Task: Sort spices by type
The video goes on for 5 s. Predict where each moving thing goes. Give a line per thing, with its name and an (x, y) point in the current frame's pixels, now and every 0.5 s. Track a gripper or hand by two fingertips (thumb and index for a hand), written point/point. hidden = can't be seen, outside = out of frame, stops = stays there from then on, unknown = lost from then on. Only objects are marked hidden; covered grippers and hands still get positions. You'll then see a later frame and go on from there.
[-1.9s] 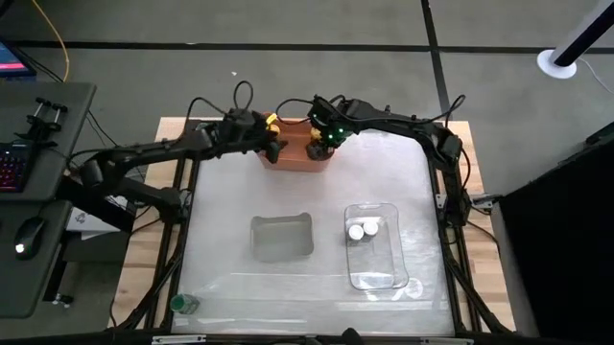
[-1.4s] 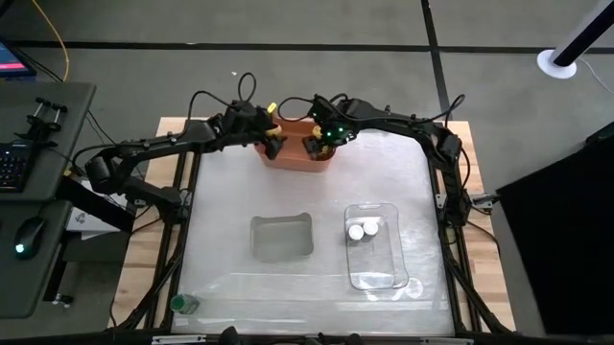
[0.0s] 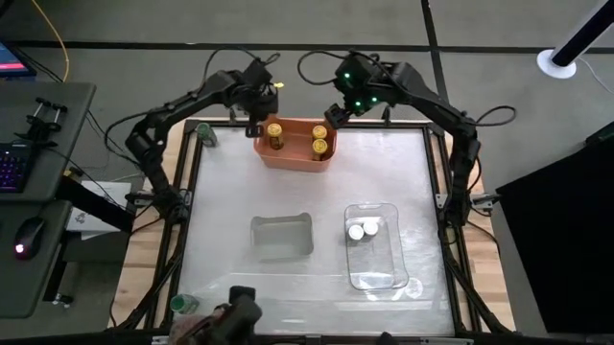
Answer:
yellow-lidded spice jar: (275, 136) (275, 136) (275, 136) (278, 137) (283, 141) (290, 143) (297, 143) (301, 142) (303, 142) (308, 144) (309, 144)
hand on the left: (204, 332)/(220, 311) (209, 332)/(226, 311) (212, 333)/(229, 311) (214, 333)/(231, 312) (220, 337)/(236, 318) (228, 342)/(244, 327) (236, 343)/(251, 332) (238, 343)/(253, 328) (242, 342)/(257, 325) (253, 342)/(270, 327) (223, 337)/(239, 318)
robot's left gripper: (266, 118)/(266, 118) (267, 126)/(267, 126) (268, 123)/(268, 123) (268, 129)/(268, 129) (273, 134)/(273, 134) (279, 141)/(279, 141) (289, 139)/(289, 139) (293, 140)/(293, 140) (293, 132)/(293, 132) (300, 140)/(300, 140) (287, 129)/(287, 129)

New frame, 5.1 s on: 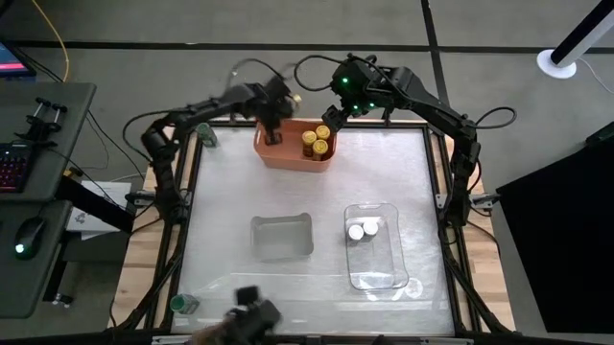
hand on the left: (217, 335)/(233, 316) (174, 339)/(190, 325) outside outside outside outside outside outside outside outside outside
robot's left gripper: (277, 123)/(277, 123) (225, 101)/(225, 101) (217, 116)/(217, 116) (214, 113)/(214, 113) (198, 114)/(198, 114) (191, 119)/(191, 119) (190, 119)/(190, 119) (189, 120)/(189, 120) (195, 123)/(195, 123) (204, 127)/(204, 127) (212, 135)/(212, 135)
robot's right gripper: (329, 116)/(342, 106) (330, 111)/(343, 100) (331, 104)/(343, 93) (329, 98)/(342, 87) stops

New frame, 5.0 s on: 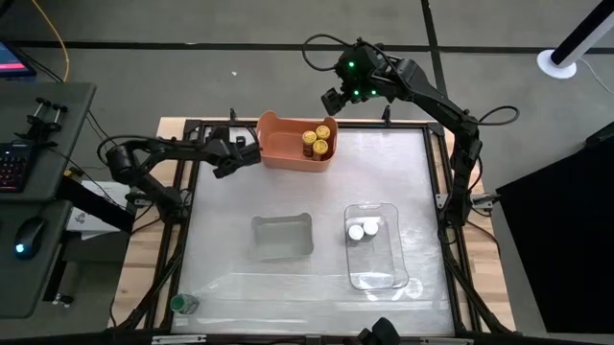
green-lidded spice jar: hidden hidden hidden hidden (273, 199) (273, 199) (273, 199) (273, 199) hidden hidden (280, 186)
robot's left gripper: (212, 135)/(212, 135) (225, 145)/(225, 145) (243, 163)/(243, 163) (274, 183)/(274, 183) (276, 175)/(276, 175) (271, 179)/(273, 192) (269, 178)/(269, 198) (278, 184)/(277, 203) (276, 191)/(275, 210) (279, 191)/(278, 203) (280, 178)/(280, 189)
robot's right gripper: (327, 99)/(340, 91) (325, 97)/(339, 89) (325, 97)/(339, 89) (325, 97)/(339, 89) (325, 100)/(337, 90) (331, 130)/(342, 118) (344, 174)/(354, 159) (382, 197)/(395, 188) stops

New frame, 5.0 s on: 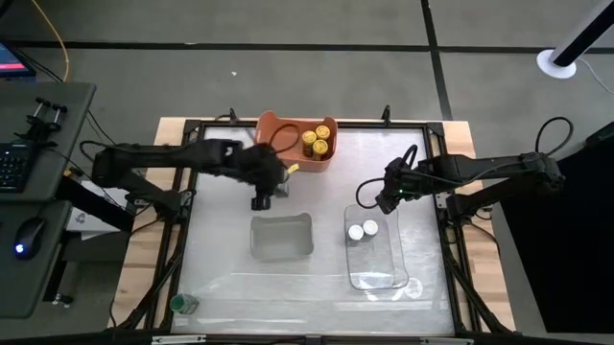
green-lidded spice jar: (280, 186) hidden hidden hidden hidden hidden (257, 231) stops
robot's left gripper: (280, 178)/(280, 189) (268, 215)/(267, 227) (267, 223)/(268, 234) (264, 222)/(264, 232) (261, 223)/(262, 237) (262, 220)/(261, 235) (241, 227)/(239, 243) (191, 284)/(179, 302) (185, 296)/(173, 314) (188, 295)/(177, 313) (180, 292)/(169, 309)

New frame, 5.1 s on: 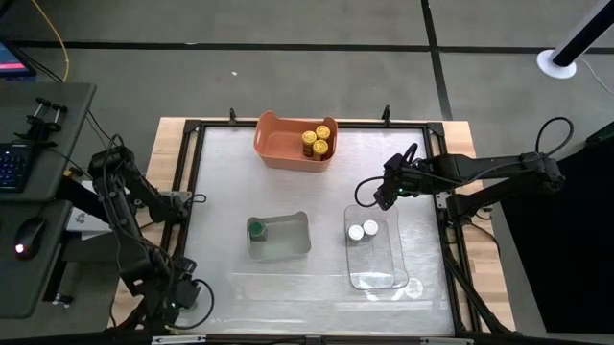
green-lidded spice jar: (184, 304) (184, 304) (195, 295) (206, 287) (217, 279) hidden hidden hidden hidden hidden hidden
robot's left gripper: (180, 294)/(169, 311) (181, 291)/(171, 309) (188, 291)/(179, 309) (193, 288)/(192, 306) (212, 267)/(214, 284) (225, 240)/(230, 256) (220, 245)/(212, 262) (223, 248)/(216, 264) (221, 248)/(218, 266) (223, 249)/(220, 265) (210, 235)/(208, 246)

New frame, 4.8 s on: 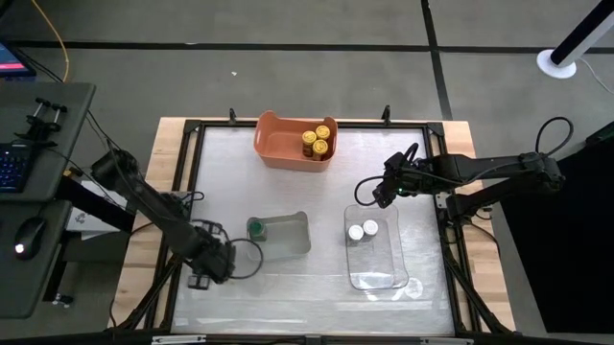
robot's left gripper: (213, 254)/(210, 265) (265, 202)/(266, 214) (278, 212)/(279, 223) (271, 220)/(271, 231) (270, 217)/(270, 234) (267, 159)/(273, 175) (257, 171)/(259, 174) (274, 182)/(274, 182) (307, 213)/(307, 213) (296, 219)/(296, 219) (289, 227)/(289, 227)
robot's right gripper: (377, 187)/(390, 178) (377, 187)/(390, 178) (376, 187)/(390, 178) (377, 185)/(390, 177) (377, 185)/(390, 177) (381, 185)/(394, 176) (379, 182)/(392, 175) (371, 174)/(374, 173) (384, 176)/(384, 175) stops

